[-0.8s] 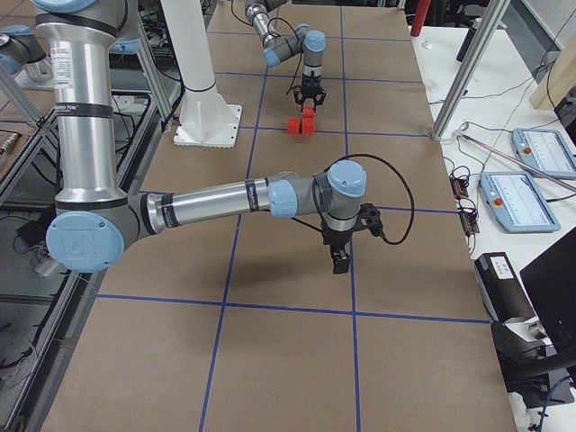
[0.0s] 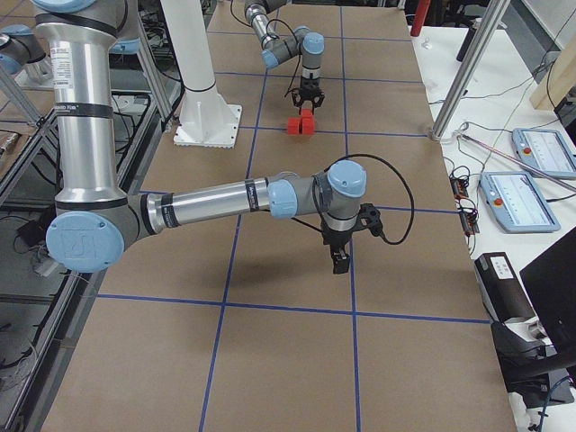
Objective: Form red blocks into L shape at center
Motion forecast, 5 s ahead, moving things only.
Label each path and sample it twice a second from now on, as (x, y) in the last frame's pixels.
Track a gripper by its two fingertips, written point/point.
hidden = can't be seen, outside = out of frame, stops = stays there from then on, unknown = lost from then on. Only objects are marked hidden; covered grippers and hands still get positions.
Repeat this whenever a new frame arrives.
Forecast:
robot's left gripper: (309, 118)/(298, 118) (310, 118)/(299, 118) (310, 118)/(299, 118) (310, 118)/(299, 118) (310, 118)/(300, 118) (312, 118)/(297, 117) (325, 103)/(306, 104) (337, 66)/(323, 73) (325, 23)/(320, 34) outside/(311, 4) outside/(306, 1)
robot's right gripper: (327, 245)/(337, 272) (327, 245)/(337, 272) (327, 245)/(337, 271) (328, 245)/(337, 271) (328, 245)/(337, 271) (328, 245)/(337, 271) (328, 245)/(338, 271) (328, 247)/(338, 274) (323, 257)/(331, 285) (318, 272)/(323, 302) (314, 278)/(318, 308)

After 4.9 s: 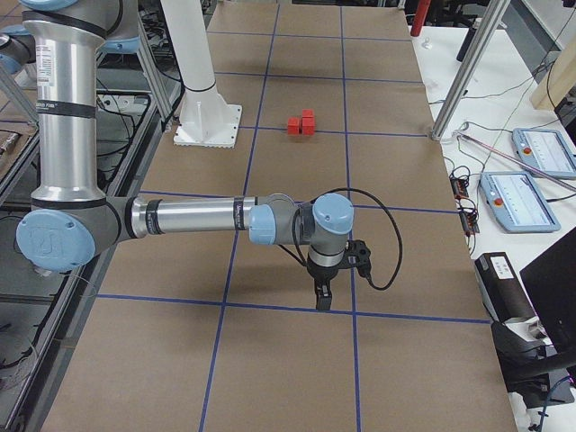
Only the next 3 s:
robot's right gripper: (315, 277)/(320, 307) (311, 280)/(314, 311) (305, 287)/(306, 320) (295, 295)/(293, 329) stops

